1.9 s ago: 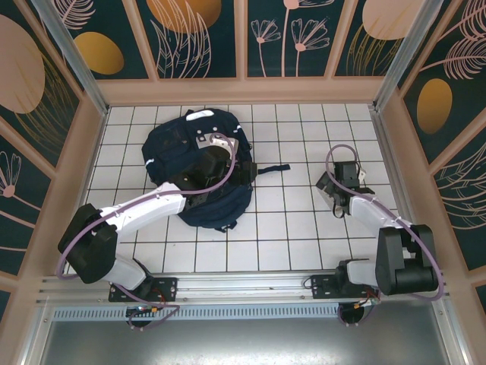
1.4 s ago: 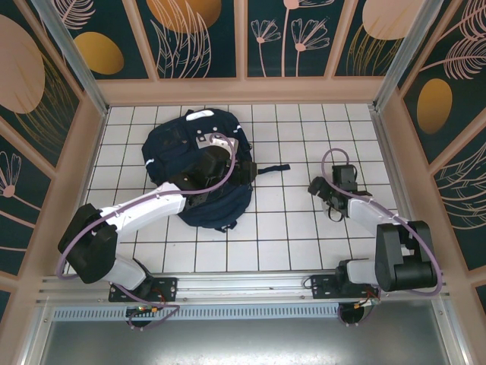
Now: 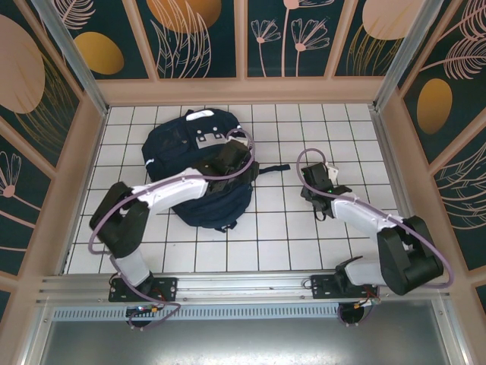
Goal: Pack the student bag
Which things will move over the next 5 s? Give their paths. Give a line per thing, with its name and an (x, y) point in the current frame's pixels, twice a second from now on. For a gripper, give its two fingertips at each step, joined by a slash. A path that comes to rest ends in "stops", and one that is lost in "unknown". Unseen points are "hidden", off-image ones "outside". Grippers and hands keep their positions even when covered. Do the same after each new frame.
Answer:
navy blue backpack: (200, 167) (200, 165) (200, 165) (200, 165) (194, 169) (189, 172) (187, 174) (185, 174) stops
light grey calculator: hidden hidden hidden hidden hidden hidden (246, 193) (234, 190) (231, 184) (230, 186) hidden
left gripper: (251, 170)/(253, 175) (246, 166)/(249, 170) (246, 165)/(249, 168) (247, 164)/(250, 168) (236, 168)/(240, 172) (229, 177)/(232, 180) (223, 184)/(226, 187) (220, 185)/(223, 188) stops
right gripper: (306, 191)/(320, 197) (302, 191)/(315, 197) (302, 192)/(314, 197) (301, 192)/(313, 197) (293, 194)/(304, 192) (260, 194)/(266, 188) (231, 197)/(233, 188) (224, 197)/(225, 188) (226, 192)/(226, 183) stops

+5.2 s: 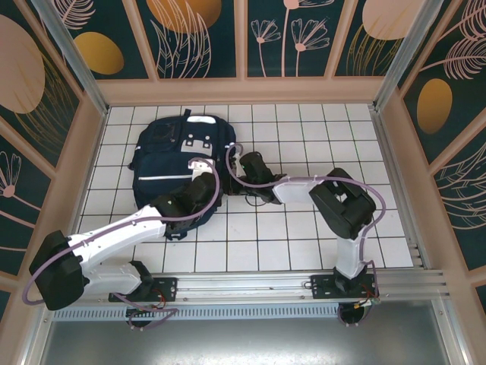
left gripper: (217, 188)/(220, 191) (219, 189)/(222, 192) (219, 186)/(222, 189) (219, 184)/(222, 187) (219, 183)/(222, 186) (219, 184)/(223, 187) (218, 182)/(222, 186) (204, 190)/(209, 195) (197, 198)/(201, 202) (204, 203)/(207, 206) (205, 198)/(208, 202)
right gripper: (224, 189)/(224, 182) (238, 198)/(238, 194) (233, 198)/(234, 195) (228, 199)/(229, 196) (225, 199)/(225, 196) (228, 197)/(229, 194) (225, 203)/(226, 200) (212, 212)/(212, 209) (206, 212)/(207, 208) (209, 208)/(210, 205) (210, 205)/(211, 202)

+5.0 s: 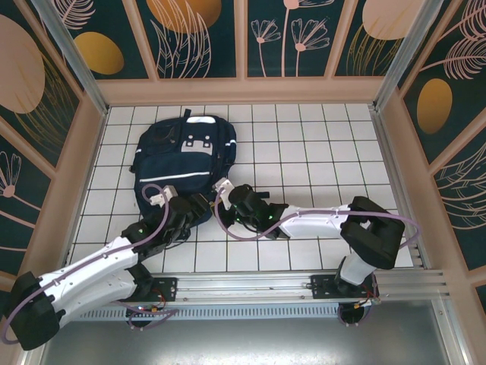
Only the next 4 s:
navy blue backpack: (183, 172) (182, 169) (182, 166) (181, 165) (197, 166) (206, 167) stops
left gripper: (205, 198)/(208, 202) (194, 195)/(197, 198) (188, 189)/(191, 192) (185, 188)/(188, 191) (189, 182)/(192, 185) (176, 176)/(193, 183) (150, 175)/(185, 183) (124, 182)/(160, 172) (115, 181)/(153, 166)
right gripper: (210, 205)/(211, 202) (208, 198)/(209, 195) (220, 180)/(221, 177) (229, 168)/(229, 165) (246, 158)/(246, 155) (274, 148)/(287, 147) (305, 143)/(334, 146) (324, 157)/(361, 167) (331, 162)/(371, 174)

